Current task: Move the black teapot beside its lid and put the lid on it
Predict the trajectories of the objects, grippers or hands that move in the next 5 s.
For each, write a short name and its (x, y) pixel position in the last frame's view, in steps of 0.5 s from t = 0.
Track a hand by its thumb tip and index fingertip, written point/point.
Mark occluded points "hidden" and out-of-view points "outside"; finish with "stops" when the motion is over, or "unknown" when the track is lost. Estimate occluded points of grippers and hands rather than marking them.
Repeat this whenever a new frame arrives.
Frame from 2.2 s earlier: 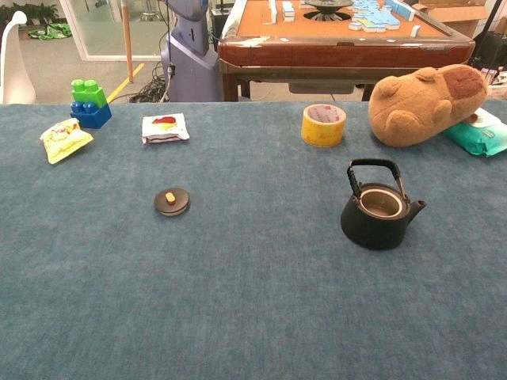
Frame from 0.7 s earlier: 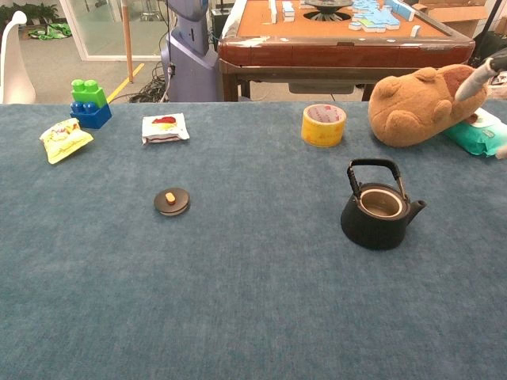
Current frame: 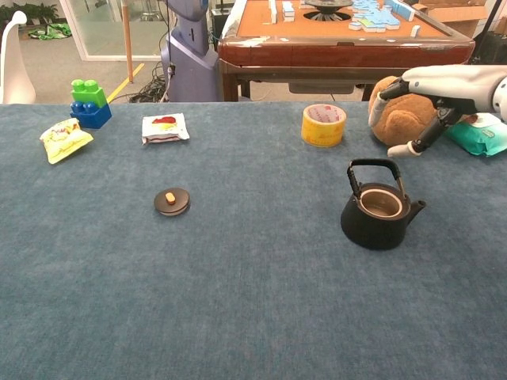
black teapot: (378, 211) (378, 211) (378, 211) (378, 210) (368, 200) (314, 164) (265, 152) (254, 158) (221, 166) (209, 168) (217, 168)
right robot hand: (389, 153)/(372, 125) (364, 169)/(351, 148) (359, 176)/(357, 164) (360, 169)/(363, 163) (356, 150)/(361, 145) (318, 112)/(324, 106) (260, 101)/(269, 94) (231, 112)/(237, 105) (214, 123)/(219, 114) (207, 126)/(213, 117) (207, 125)/(213, 117)

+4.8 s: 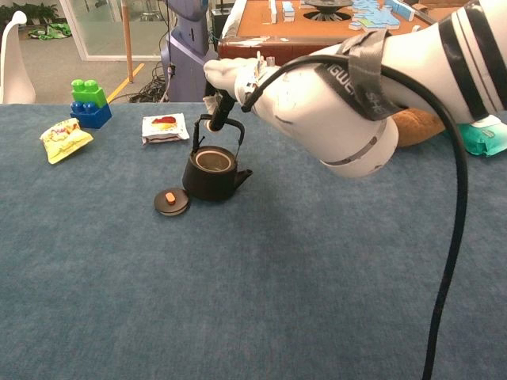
left robot hand: outside outside outside outside outside outside (2, 163)/(43, 127) (60, 171)/(97, 139) (114, 188)/(139, 160) (143, 202)/(171, 170) (154, 213)/(184, 177)
right robot hand: (207, 123)/(213, 116) (207, 127)/(212, 119) (211, 136)/(209, 104) (235, 130)/(224, 66) (289, 90)/(280, 22) (424, 61)/(438, 1) outside outside outside outside outside

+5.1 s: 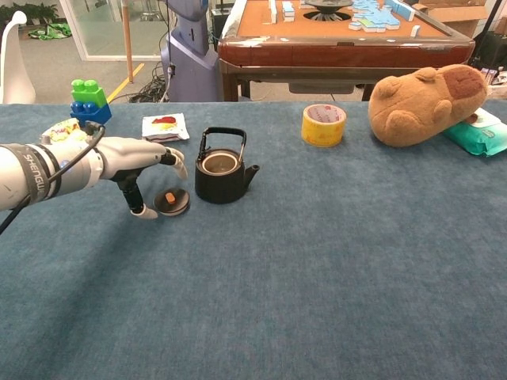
round black lid with wooden knob: (172, 202) (172, 202) (172, 202) (172, 202) (170, 200) (159, 189) (158, 167) (186, 137) (219, 137) (230, 146) (223, 149)
left robot hand: (156, 215)/(185, 178) (160, 217)/(184, 185) (160, 216)/(180, 189) (161, 216)/(179, 189) (160, 214)/(176, 187) (148, 202)/(166, 177) (149, 180)/(165, 154) (177, 152)/(192, 125) (212, 151)/(223, 125) (224, 160)/(234, 134) (217, 163)/(227, 136)

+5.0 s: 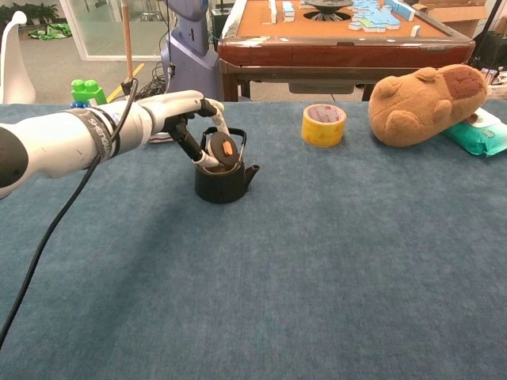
round black lid with wooden knob: (223, 149) (219, 154) (216, 158) (216, 158) (216, 158) (216, 158) (219, 160) (224, 161) stops
left robot hand: (217, 163)/(227, 136) (212, 169)/(223, 142) (208, 158)/(221, 108) (214, 101)/(206, 136) (209, 104)/(194, 136) (211, 123)/(201, 149) (212, 125)/(203, 148) (219, 131)/(208, 154) (217, 119)/(207, 142) (132, 75)/(133, 100) (55, 60)/(62, 91)

